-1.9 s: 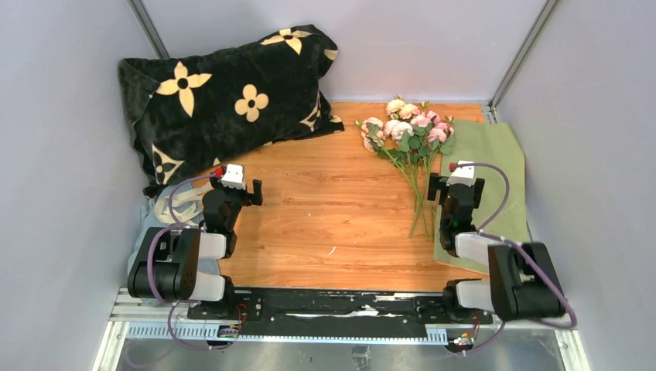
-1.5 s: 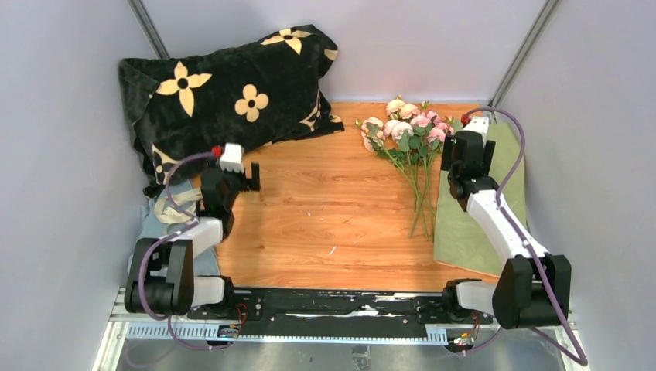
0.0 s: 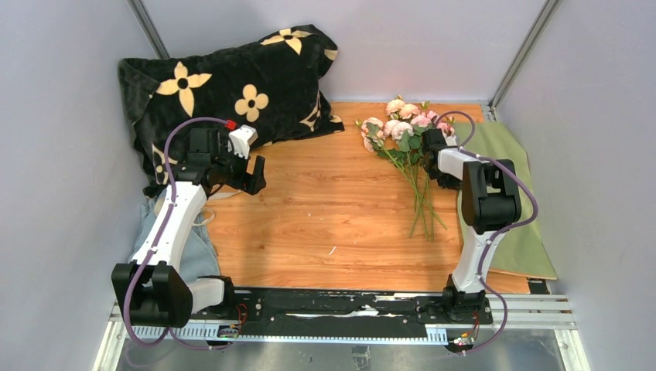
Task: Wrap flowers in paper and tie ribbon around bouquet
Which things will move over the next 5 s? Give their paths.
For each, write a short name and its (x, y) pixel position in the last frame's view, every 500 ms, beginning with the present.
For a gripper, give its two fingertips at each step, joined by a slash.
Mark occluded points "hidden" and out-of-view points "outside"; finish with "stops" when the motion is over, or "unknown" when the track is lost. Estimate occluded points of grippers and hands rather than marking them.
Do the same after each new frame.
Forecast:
green and peach wrapping paper: (500, 199) (481, 193) (360, 173) (329, 198) (328, 199) (328, 199) (328, 199) (328, 199) (327, 201) (326, 202) (334, 198)
small peach flower stem: (422, 162) (422, 162) (422, 162) (422, 162) (422, 162) (425, 161) (500, 164) stops
pale pink flower stem: (398, 165) (398, 165) (398, 165) (398, 165) (398, 165) (408, 166) (480, 168) (486, 168) stops
pink flower stem with bud: (427, 167) (427, 167) (427, 167) (427, 167) (427, 167) (428, 165) (504, 169) stops
double peach flower stem: (412, 156) (412, 156) (412, 156) (412, 156) (412, 156) (414, 156) (489, 157) stops
deep pink flower stem: (430, 171) (430, 171) (430, 171) (430, 171) (430, 171) (431, 169) (506, 169) stops
robot's left gripper: (243, 173)/(265, 183) (243, 167)/(266, 178) (243, 164)/(267, 178) (237, 173)/(260, 186) (234, 180)/(258, 191) (237, 181)/(261, 190) (249, 171)/(270, 181) (251, 174)/(270, 183) (261, 176)/(279, 185) (274, 168)/(292, 176) (299, 133)/(318, 147)
robot's right gripper: (462, 188)/(463, 188) (472, 158)/(472, 158) (327, 173)/(327, 173) (276, 196)/(292, 188) (373, 155)/(374, 155) (386, 156)/(386, 156) (450, 167)/(451, 167) (354, 154)/(362, 153) (349, 159)/(354, 160) (345, 167)/(345, 167) (372, 149)/(372, 149)

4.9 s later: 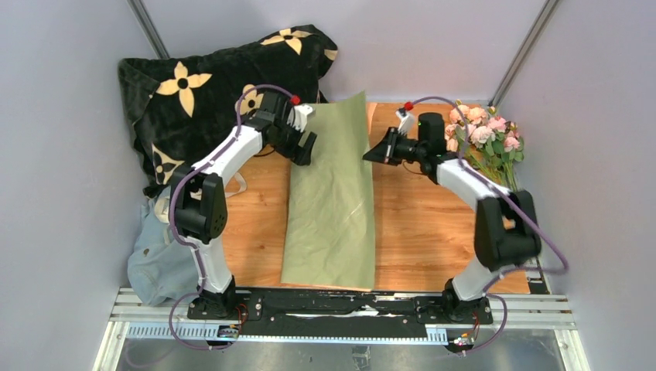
green and peach wrapping paper: (332, 196) (339, 204) (334, 206) (330, 208) (329, 208) (328, 207) (327, 204) (325, 196) (333, 186) (345, 172) (348, 165)
robot's left gripper: (292, 150)/(310, 162) (306, 113)/(327, 134) (310, 110)/(336, 123) (316, 98)/(343, 108) (320, 107)/(332, 110) (318, 113)/(327, 116) (318, 118)/(318, 118) (310, 118)/(310, 118) (305, 127)/(305, 127) (256, 118)/(256, 118) (216, 133)/(216, 133)
robot's right gripper: (363, 157)/(363, 157) (361, 166)/(361, 166) (353, 168)/(353, 168) (348, 172)/(348, 172) (348, 171)/(348, 171) (348, 170)/(348, 170) (346, 170)/(348, 170) (350, 156)/(369, 142) (347, 147)/(347, 147) (416, 124)/(416, 124) (449, 115)/(449, 115)

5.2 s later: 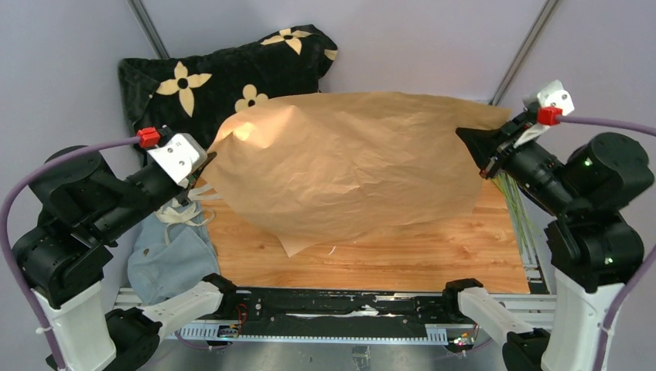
green and peach wrapping paper: (348, 164) (370, 156) (382, 185) (370, 196) (363, 205) stops
small peach flower stem: (503, 168) (503, 168) (503, 168) (503, 168) (503, 168) (503, 168) (503, 168) (501, 163) (477, 115) (369, 113) (365, 149)
robot's left gripper: (219, 150)/(219, 150) (234, 152)/(234, 152) (288, 121)/(288, 121) (278, 153)/(278, 153) (271, 160)/(271, 160) (238, 138)/(263, 149) (245, 148)/(268, 160) (240, 154)/(264, 167) (240, 153)/(264, 168) (240, 154)/(264, 170) (242, 171)/(262, 192)
robot's right gripper: (456, 126)/(456, 126) (464, 105)/(464, 105) (418, 94)/(418, 94) (401, 115)/(407, 113) (478, 126)/(492, 127) (461, 158)/(478, 154) (458, 160)/(470, 156) (469, 152)/(469, 152) (524, 92)/(524, 92) (376, 97)/(376, 97) (346, 142)/(346, 142)

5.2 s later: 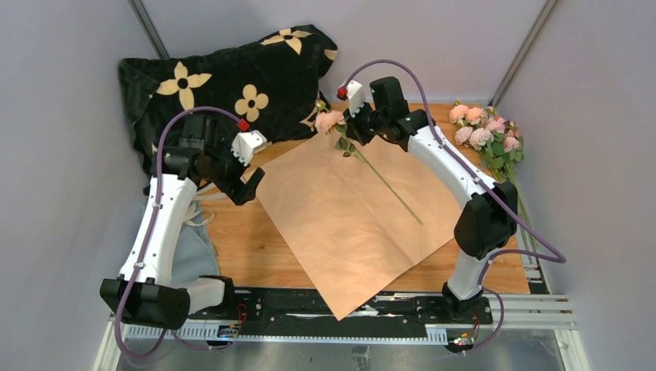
small peach flower stem: (364, 161) (350, 166) (337, 172) (323, 177) (337, 174) (351, 171) (358, 169) stops
pale pink flower stem: (492, 168) (492, 168) (492, 168) (492, 168) (492, 168) (492, 168) (492, 168) (492, 168) (492, 168) (479, 150) (441, 138)
robot's right gripper: (346, 135)/(346, 135) (351, 144)/(351, 144) (352, 121)/(352, 121) (341, 149)/(341, 149) (352, 134)/(352, 134) (351, 153)/(360, 147) (445, 122)/(468, 118) (474, 157)/(487, 155) (481, 152)/(497, 149) (479, 145)/(479, 145) (478, 86)/(478, 86)

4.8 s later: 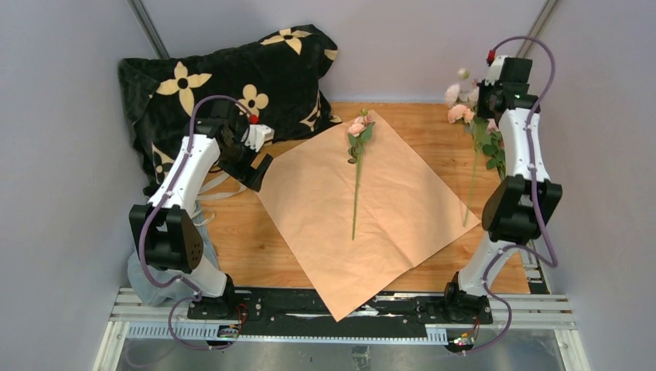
pale pink flower stem: (472, 139) (408, 136) (344, 132) (340, 147) (340, 163) (342, 180) stops
pink flower stem with bud: (507, 172) (507, 172) (507, 172) (507, 172) (507, 172) (507, 172) (507, 172) (507, 172) (506, 168) (497, 128) (413, 144)
robot's left gripper: (239, 176)/(260, 189) (253, 158)/(272, 173) (326, 156)/(338, 169) (349, 166)/(349, 166) (353, 169)/(353, 169) (335, 181)/(356, 177) (323, 164)/(348, 169) (316, 155)/(339, 167) (317, 155)/(340, 167) (318, 155)/(340, 167) (301, 144)/(324, 158)
robot's right gripper: (481, 112)/(481, 112) (437, 83)/(437, 83) (349, 107)/(349, 107) (345, 120)/(345, 120) (403, 143)/(419, 141) (469, 144)/(489, 146) (497, 165)/(514, 164) (504, 171)/(517, 169) (511, 168)/(511, 168) (512, 124)/(512, 124) (418, 137)/(418, 137)

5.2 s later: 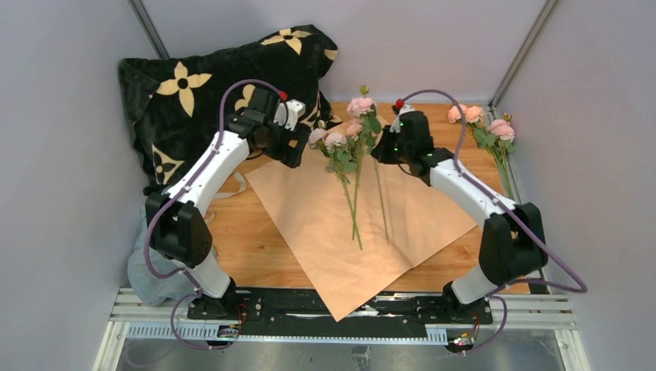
pink flower stem with bud: (372, 158) (347, 176) stops
double peach flower stem: (491, 157) (491, 157) (491, 157) (491, 157) (491, 151) (476, 118) (389, 129) (351, 175) (370, 184) stops
robot's left gripper: (276, 150)/(301, 163) (260, 159)/(284, 171) (260, 158)/(284, 170) (259, 162)/(282, 175) (259, 167)/(282, 180) (258, 158)/(281, 172) (261, 152)/(284, 166) (261, 155)/(283, 170) (259, 157)/(281, 172) (253, 160)/(276, 176) (251, 161)/(274, 177)
robot's right gripper: (374, 152)/(374, 152) (346, 166)/(361, 167) (473, 122)/(493, 125) (473, 121)/(493, 122) (471, 130)/(471, 130) (489, 69)/(489, 69) (374, 111)/(374, 111) (340, 143)/(354, 145) (467, 129)/(490, 133) (496, 172)/(509, 175) (501, 172)/(512, 173)

